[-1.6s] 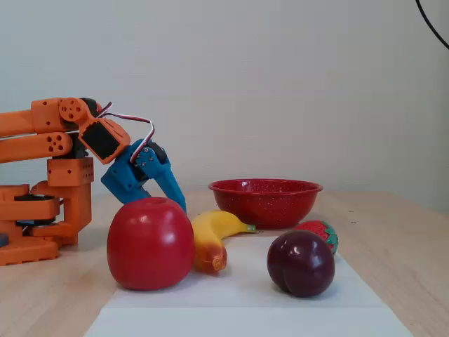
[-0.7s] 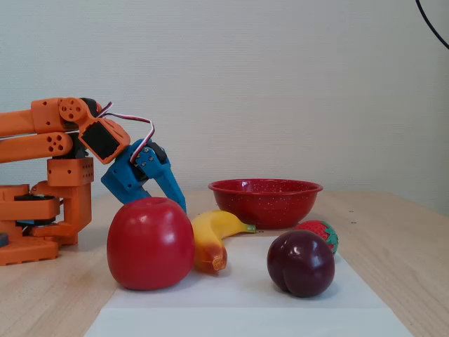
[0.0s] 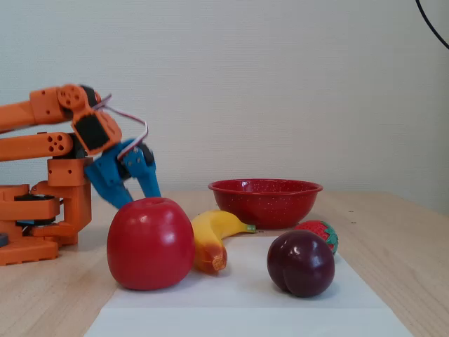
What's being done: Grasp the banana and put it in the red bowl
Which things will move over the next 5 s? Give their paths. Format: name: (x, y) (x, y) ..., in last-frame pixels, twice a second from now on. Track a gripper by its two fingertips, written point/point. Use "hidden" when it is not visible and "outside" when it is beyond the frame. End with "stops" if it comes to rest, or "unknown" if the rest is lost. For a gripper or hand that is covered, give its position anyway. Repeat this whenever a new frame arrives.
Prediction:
yellow banana: (213, 235) (213, 235) (213, 235) (213, 235) (213, 235) (213, 235) (213, 235) (213, 235) (213, 235) (206, 232) (192, 202)
red apple: (151, 244) (151, 244) (151, 244) (151, 244) (151, 244) (151, 244) (151, 244) (151, 244) (151, 244) (144, 244) (119, 248)
blue robot gripper: (152, 232)/(156, 227) (153, 202)/(159, 199) (155, 182)/(168, 177) (160, 196)/(202, 184) (166, 210)/(236, 191) (170, 225)/(264, 201) (169, 241)/(266, 221) (174, 252)/(266, 235) (181, 252)/(240, 249) (177, 244)/(221, 242) (166, 212)/(205, 216)

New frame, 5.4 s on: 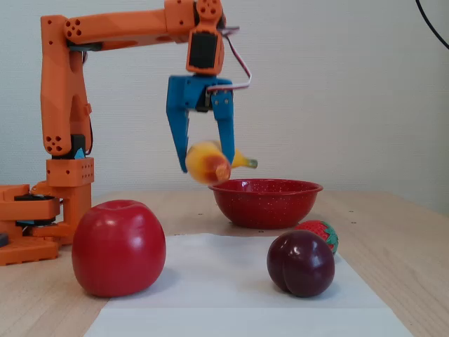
yellow banana: (212, 161) (240, 130) (256, 138) (266, 151) (273, 167) (279, 183) (274, 183) stops
blue robot gripper: (185, 172)/(229, 168) (214, 146)/(252, 135) (232, 155)/(263, 140) (238, 152)/(261, 139) (237, 141)/(250, 133) (235, 131)/(239, 127) (213, 109)/(218, 105) (196, 136)/(201, 131) (207, 169)/(209, 163) (208, 198)/(210, 192) (193, 217)/(195, 212)

